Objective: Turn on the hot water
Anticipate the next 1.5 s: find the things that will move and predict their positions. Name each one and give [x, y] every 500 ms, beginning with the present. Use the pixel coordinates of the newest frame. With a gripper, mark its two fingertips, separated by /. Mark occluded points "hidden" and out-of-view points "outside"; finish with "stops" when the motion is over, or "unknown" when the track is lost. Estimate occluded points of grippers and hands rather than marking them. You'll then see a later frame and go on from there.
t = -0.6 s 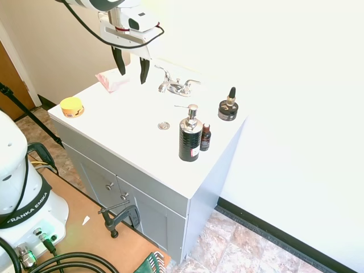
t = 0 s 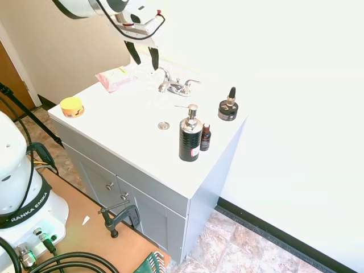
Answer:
robot gripper with black fingers: [139, 64]/[155, 70] [151, 59]/[166, 64] [159, 64]/[172, 68] [158, 74]/[172, 77]

